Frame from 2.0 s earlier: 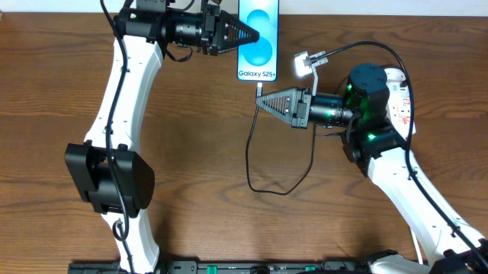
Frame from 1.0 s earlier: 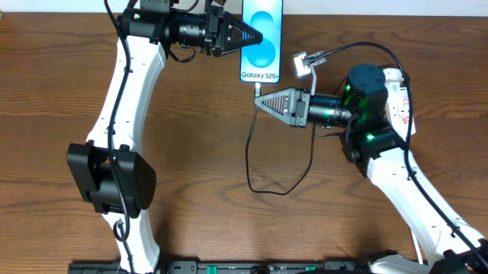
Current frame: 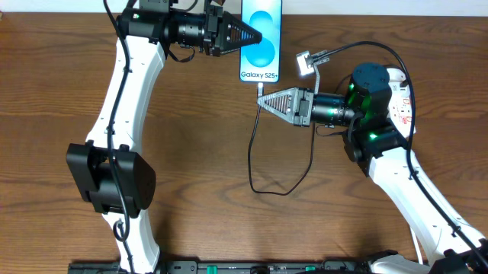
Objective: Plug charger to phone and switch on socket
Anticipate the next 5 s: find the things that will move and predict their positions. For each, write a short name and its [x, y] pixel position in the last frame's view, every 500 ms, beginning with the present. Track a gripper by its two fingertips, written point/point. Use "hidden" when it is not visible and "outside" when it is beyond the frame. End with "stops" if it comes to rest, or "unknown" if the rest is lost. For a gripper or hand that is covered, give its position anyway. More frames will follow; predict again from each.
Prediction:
robot's right gripper: [259, 101]/[259, 101] [259, 100]/[259, 100] [258, 101]/[258, 101] [258, 101]/[258, 101] [258, 100]/[258, 100] [258, 100]/[258, 100] [258, 101]/[258, 101] [259, 101]/[259, 101] [264, 99]/[264, 99] [261, 98]/[261, 98] [263, 88]/[265, 89]

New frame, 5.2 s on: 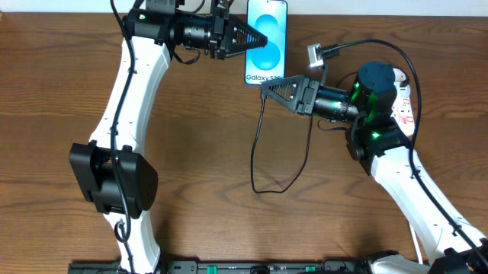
Galaxy smartphone with blue screen: [266, 43] [251, 58] [253, 94] [257, 108] [253, 110] [254, 111] [253, 111] [252, 114] stops
black charging cable: [310, 137] [308, 142] [313, 152] [318, 155] [319, 155] [323, 155] stops
robot's left gripper: [265, 39]/[265, 39] [249, 57]/[250, 57] [251, 94]/[252, 94] [256, 104]/[257, 104] [253, 108]/[254, 108] [254, 109]/[255, 109] [251, 110]/[255, 109] [244, 112]/[253, 111] [234, 115]/[256, 112] [193, 82]/[227, 80] [174, 62]/[212, 60]
robot's right gripper: [263, 87]/[267, 90] [263, 106]/[280, 117] [291, 130]/[321, 144] [302, 132]/[333, 147] [301, 132]/[333, 147] [301, 132]/[333, 147] [301, 132]/[332, 147] [301, 133]/[333, 148] [302, 137]/[334, 152] [331, 130]/[367, 146] [413, 89]/[446, 115]

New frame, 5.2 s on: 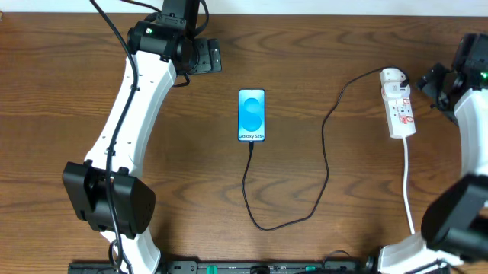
robot's right gripper: [431, 85]/[461, 113] [426, 93]/[451, 120] [415, 98]/[438, 124] [412, 99]/[434, 126] [411, 99]/[433, 126] [409, 100]/[431, 127] [407, 101]/[428, 128] [410, 99]/[430, 127] [413, 102]/[433, 131] [412, 102]/[432, 130] [411, 98]/[431, 126]

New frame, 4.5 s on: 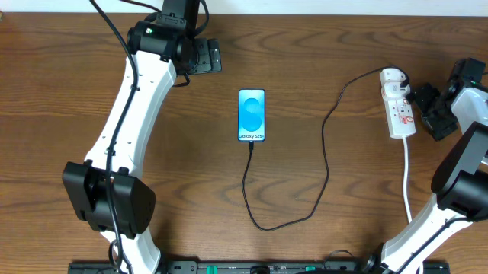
robot's right gripper: [412, 102]/[432, 130] [411, 98]/[431, 126] [410, 99]/[430, 127] [410, 100]/[429, 127] [409, 100]/[429, 127] [407, 100]/[428, 128] [398, 109]/[421, 137] [423, 108]/[453, 141] [396, 156]/[431, 186] [386, 170]/[419, 197] [376, 166]/[411, 187]

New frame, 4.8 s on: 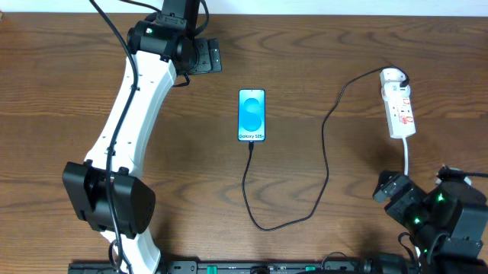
robot's left gripper: [173, 62]/[211, 60] [173, 62]/[211, 60] [173, 62]/[211, 60] [173, 62]/[211, 60] [173, 62]/[211, 60] [173, 62]/[211, 60] [173, 62]/[211, 60] [173, 63]/[211, 61] [162, 90]/[201, 90] [158, 112]/[197, 116] [157, 129]/[194, 141]
robot's right gripper: [384, 174]/[418, 200] [357, 153]/[398, 154] [351, 152]/[393, 149] [349, 155]/[390, 153] stops

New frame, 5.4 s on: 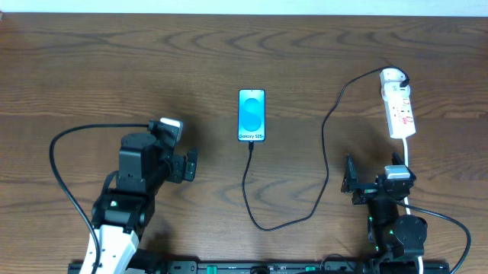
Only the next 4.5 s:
robot's left gripper: [157, 137]/[194, 149] [155, 146]/[191, 157] [153, 152]/[190, 162] [152, 158]/[189, 167] [150, 157]/[188, 166] [147, 156]/[186, 164] [138, 156]/[178, 158] [136, 154]/[177, 157] [132, 155]/[173, 157] [130, 155]/[172, 156]

